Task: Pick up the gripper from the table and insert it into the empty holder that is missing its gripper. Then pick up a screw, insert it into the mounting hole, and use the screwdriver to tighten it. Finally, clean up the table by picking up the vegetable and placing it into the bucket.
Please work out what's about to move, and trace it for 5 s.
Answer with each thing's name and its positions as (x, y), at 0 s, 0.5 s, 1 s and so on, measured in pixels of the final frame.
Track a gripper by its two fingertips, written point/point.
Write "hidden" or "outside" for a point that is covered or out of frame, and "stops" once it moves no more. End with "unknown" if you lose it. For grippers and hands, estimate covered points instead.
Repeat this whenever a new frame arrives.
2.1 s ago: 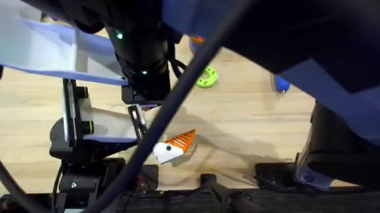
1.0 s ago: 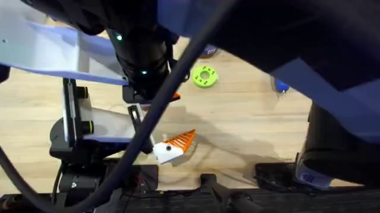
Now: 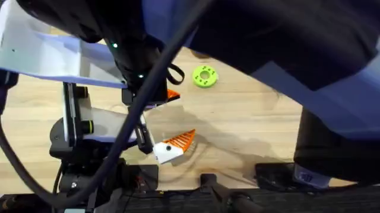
small black screw: hidden hidden hidden (150, 96) (150, 96) (150, 96) (150, 96) (151, 98) (153, 104) (155, 109) (156, 114)
left gripper: (180, 96)/(195, 130) (180, 96)/(195, 129) (180, 96)/(195, 129) (180, 96)/(195, 130) (180, 96)/(195, 130) (180, 96)/(195, 130) (180, 96)/(195, 130) (181, 98)/(195, 128) (184, 104)/(191, 121) (185, 107)/(189, 117) (186, 111)/(188, 112)
right gripper: (148, 97)/(153, 96) (148, 98)/(153, 96) (147, 106)/(155, 82) (147, 101)/(165, 63) (185, 70)/(222, 48) (261, 76)/(310, 76) (292, 68)/(336, 77) (282, 70)/(322, 76) (280, 69)/(320, 75) (278, 62)/(316, 66) (275, 54)/(313, 58)

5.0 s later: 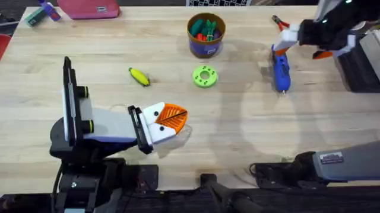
blue electric screwdriver: (281, 68) (281, 68) (281, 68) (281, 68) (280, 66) (283, 49) (286, 16) (251, 1) (190, 1) (153, 21) (127, 44)
right gripper: (275, 54)/(313, 58) (264, 59)/(296, 60) (263, 63)/(293, 64) (263, 63)/(290, 65) (273, 61)/(288, 63) (276, 39)/(293, 43) (286, 4)/(304, 8) outside outside outside (102, 34)/(114, 13)

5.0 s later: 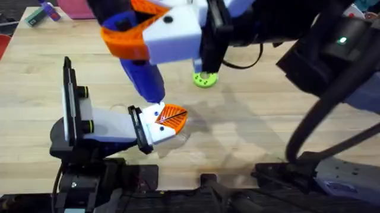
blue electric screwdriver: (127, 44) (129, 49) (124, 56) (122, 58) (123, 59) (125, 61) (125, 61) (124, 63) (119, 38) (160, 29) (232, 42)
right gripper: (102, 34)/(114, 13) (115, 59)/(120, 38) (113, 69)/(117, 49) (112, 70)/(116, 50) (113, 71)/(117, 51) (115, 73)/(119, 52) (114, 72)/(119, 52) (114, 74)/(118, 53) (94, 39)/(104, 22) (135, 25)/(147, 11) (213, 43)/(223, 29)

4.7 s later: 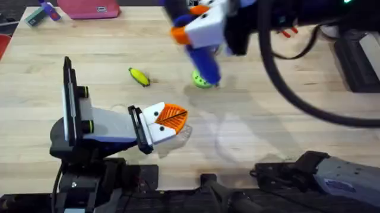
blue electric screwdriver: (190, 34) (259, 47) (256, 62) (254, 66) (253, 68) stops
small black screw: (156, 114) (156, 114) (156, 114) (155, 109) (153, 104) (151, 98) (128, 85) (106, 73) hidden hidden hidden
left gripper: (186, 111)/(188, 112) (186, 111)/(188, 112) (186, 111)/(188, 112) (185, 107)/(190, 117) (183, 102)/(192, 122) (181, 97)/(194, 128) (158, 81)/(181, 105) (132, 65)/(165, 78) (113, 63)/(150, 61) (105, 62)/(140, 51) (122, 76)/(147, 60)
right gripper: (172, 33)/(181, 19) (240, 50)/(252, 36) (244, 65)/(252, 55) (243, 65)/(255, 53) (240, 60)/(260, 44) (237, 56)/(264, 36) (251, 51)/(281, 43) (267, 53)/(298, 58) (272, 74)/(304, 80) stops

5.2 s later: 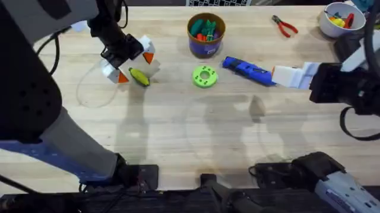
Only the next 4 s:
yellow toy corn: (139, 77) (139, 77) (139, 78) (138, 66) (143, 19) (169, 22) (195, 24) (200, 27) (200, 29)
left gripper: (128, 82)/(150, 64) (131, 82)/(148, 69) (134, 82)/(146, 74) (135, 69)/(144, 66) (138, 20)/(148, 18) (165, 21)/(175, 21) (192, 23)/(201, 24) (190, 21)/(216, 27) outside

